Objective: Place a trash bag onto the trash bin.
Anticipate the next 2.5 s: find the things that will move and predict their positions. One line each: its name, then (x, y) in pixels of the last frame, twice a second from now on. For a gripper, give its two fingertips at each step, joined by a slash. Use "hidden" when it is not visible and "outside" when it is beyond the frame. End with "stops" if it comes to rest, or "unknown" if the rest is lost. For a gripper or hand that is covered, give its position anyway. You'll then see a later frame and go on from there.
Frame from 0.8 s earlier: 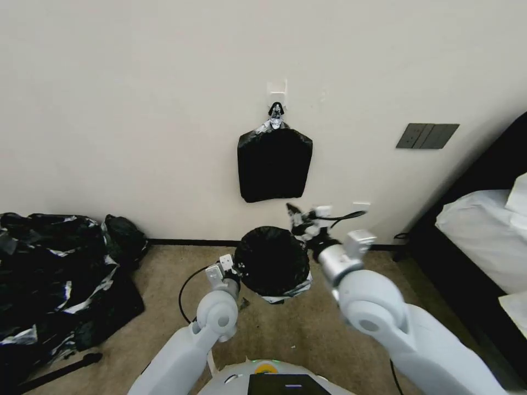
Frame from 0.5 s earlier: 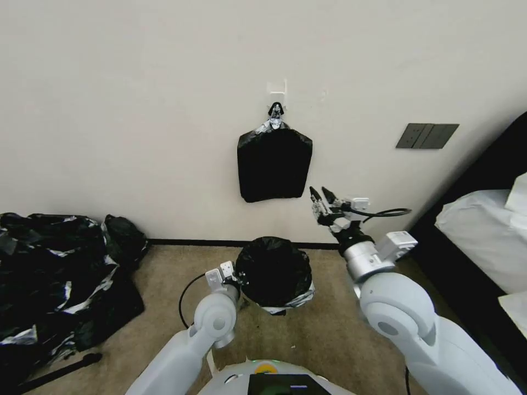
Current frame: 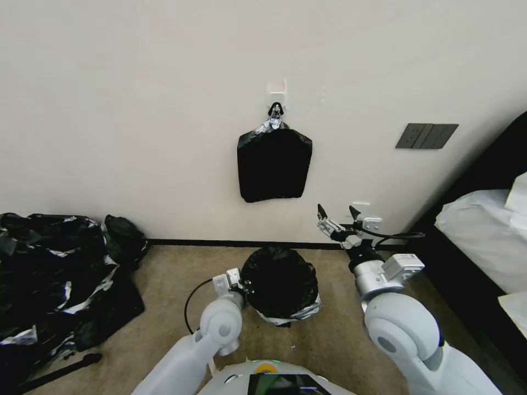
robot's left gripper: (247, 280)/(248, 280) (248, 286)/(249, 285) (238, 288)/(251, 284) (200, 247)/(225, 243) (158, 242)/(190, 245) (160, 268)/(194, 268)
robot's right gripper: (351, 207)/(320, 205) (350, 205)/(317, 203) (349, 205)/(316, 203) (355, 221)/(324, 220) (367, 243)/(336, 244) (369, 254)/(337, 253)

